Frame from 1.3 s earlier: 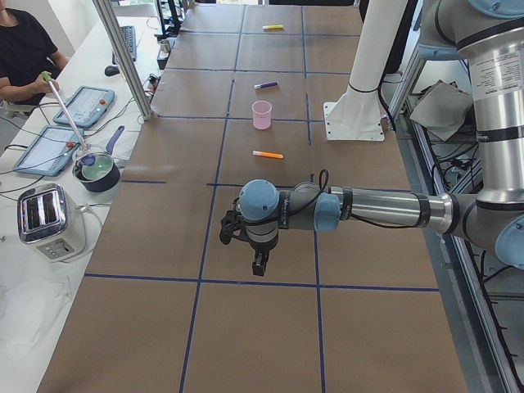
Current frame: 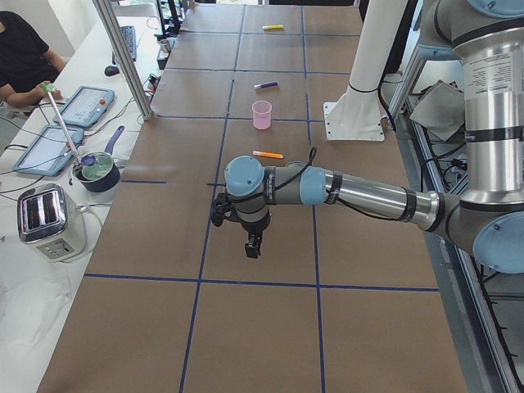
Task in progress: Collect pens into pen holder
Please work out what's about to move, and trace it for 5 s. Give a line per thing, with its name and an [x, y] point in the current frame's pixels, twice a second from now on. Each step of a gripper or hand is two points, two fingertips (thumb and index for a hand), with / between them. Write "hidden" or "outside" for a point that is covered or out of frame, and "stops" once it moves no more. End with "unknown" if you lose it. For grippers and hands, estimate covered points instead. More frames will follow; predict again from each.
green marker pen: hidden hidden hidden [256, 210] [256, 210] [256, 210] [256, 209] [254, 205] [250, 180] [247, 144] [250, 126]
human hand: [49, 84]/[60, 96] [47, 83]/[57, 95] [45, 81]/[54, 95] [44, 82]/[50, 96] [43, 90]/[43, 99] stops
robot's left gripper: [257, 253]/[264, 226] [256, 250]/[263, 223] [251, 232]/[259, 208] [247, 213]/[255, 194] [243, 214]/[252, 197] [247, 215]/[253, 203] [249, 215]/[253, 206] [250, 213]/[252, 209] [244, 185]/[246, 182] [243, 130]/[245, 128] [250, 93]/[252, 91]

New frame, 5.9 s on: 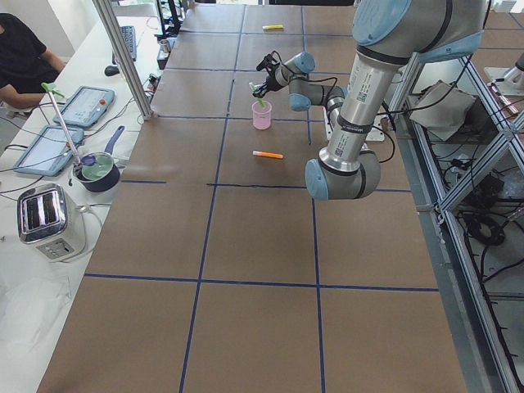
green marker pen: [257, 94] [260, 109] [260, 114] [260, 114] [260, 114] [260, 114] [260, 114] [260, 114] [260, 114] [260, 114] hidden
yellow marker pen: [273, 27] [273, 27] [273, 27] [273, 27] [273, 27] [273, 27] [273, 27] [273, 27] [269, 25] [265, 22] [262, 33]
robot's left gripper: [254, 95]/[256, 92] [253, 99]/[261, 90] [250, 106]/[260, 94] [250, 122]/[259, 109] stops
robot's right gripper: [277, 4]/outside [277, 5]/outside [275, 8]/[274, 2] [268, 18]/[267, 11] [269, 27]/[269, 21] [267, 30]/[267, 24] [268, 30]/[268, 28] [268, 30]/[268, 28] [267, 28]/[267, 27] [265, 24]/[264, 23] [256, 27]/[255, 26]

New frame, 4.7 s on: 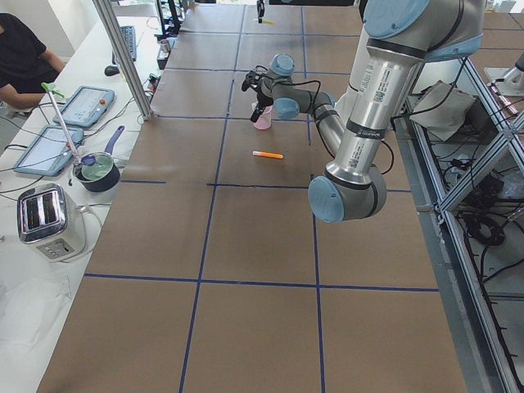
yellow marker pen: [264, 21] [261, 41] [259, 55] hidden hidden hidden hidden hidden hidden hidden hidden
robot's left gripper: [254, 121]/[263, 107] [250, 131]/[258, 115] [248, 143]/[255, 126] [240, 161]/[249, 145] [242, 165]/[252, 150] [251, 156]/[259, 142] [258, 154]/[264, 140] [261, 158]/[266, 145] [259, 159]/[263, 148] stops
robot's right gripper: [261, 23]/[260, 22] [253, 33]/[253, 32] [250, 56]/[250, 55] [253, 70]/[253, 69] [253, 82]/[253, 80] [253, 85]/[253, 83] [256, 82]/[254, 76] [253, 72]/[251, 67] [248, 52]/[249, 48] [249, 46]/[250, 42] [249, 45]/[250, 41]

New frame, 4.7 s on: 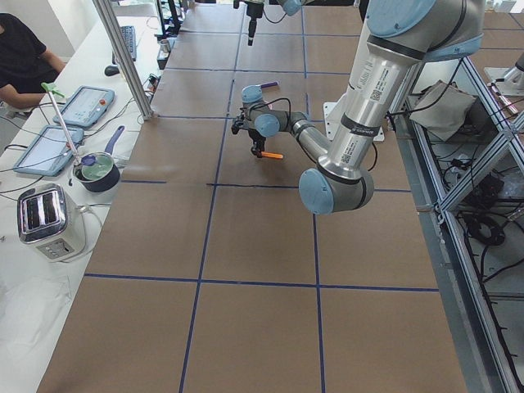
orange marker pen: [268, 155] [268, 155] [265, 144] [260, 126] [258, 111] [255, 95] [255, 103] [261, 112] stops
robot's left gripper: [260, 158]/[263, 152] [262, 158]/[264, 154] [262, 151]/[264, 148] [251, 120]/[252, 117] [241, 91]/[242, 88] [249, 92]/[250, 89] [251, 100]/[253, 95] [253, 94]/[258, 82] [245, 106]/[252, 92] stops
robot's right gripper: [249, 45]/[250, 41] [250, 45]/[251, 41] [251, 44]/[252, 39] [257, 52]/[258, 46] [262, 58]/[261, 51] [262, 60]/[262, 53] [263, 61]/[262, 54] [262, 68]/[262, 60] [264, 84]/[263, 75] [265, 88]/[264, 79] [265, 88]/[263, 82]

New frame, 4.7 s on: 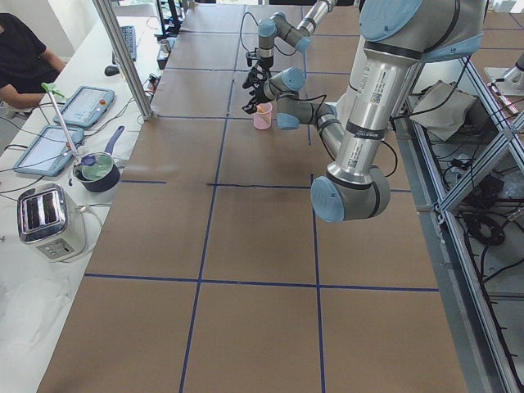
purple marker pen: hidden hidden hidden hidden [252, 71] [255, 76] [258, 81] [258, 86] [256, 90] hidden hidden
robot's left gripper: [244, 109]/[250, 95] [244, 108]/[250, 94] [244, 106]/[251, 92] [245, 105]/[251, 91] [244, 122]/[252, 108] [237, 137]/[246, 124] [236, 139]/[244, 125] [236, 139]/[245, 125] [236, 139]/[245, 124] [236, 140]/[245, 125] [232, 155]/[241, 141]
robot's right gripper: [265, 89]/[264, 80] [265, 88]/[264, 84] [262, 84]/[262, 83] [257, 75]/[257, 73] [249, 73]/[250, 72] [254, 78]/[254, 77] [258, 86]/[259, 84] [256, 87]/[256, 86] [253, 92]/[254, 90] [253, 94]/[254, 90] [255, 85]/[254, 77]

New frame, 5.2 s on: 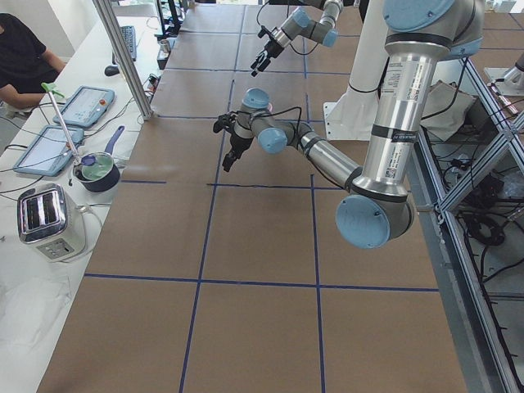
robot's left gripper: [228, 166]/[238, 154] [214, 189]/[227, 175] [216, 213]/[225, 192] [214, 246]/[224, 222] [221, 255]/[228, 229] [222, 253]/[229, 227] [222, 252]/[228, 226] [216, 242]/[224, 217] [216, 233]/[225, 209] [227, 255]/[234, 229] [234, 267]/[242, 240]
robot's right gripper: [252, 78]/[252, 71] [242, 55]/[241, 49] [236, 27]/[235, 20] [239, 10]/[238, 4] [243, 8]/[243, 1] [248, 7]/[247, 0] [254, 7]/[253, 0] [255, 6]/outside [255, 6]/outside outside outside

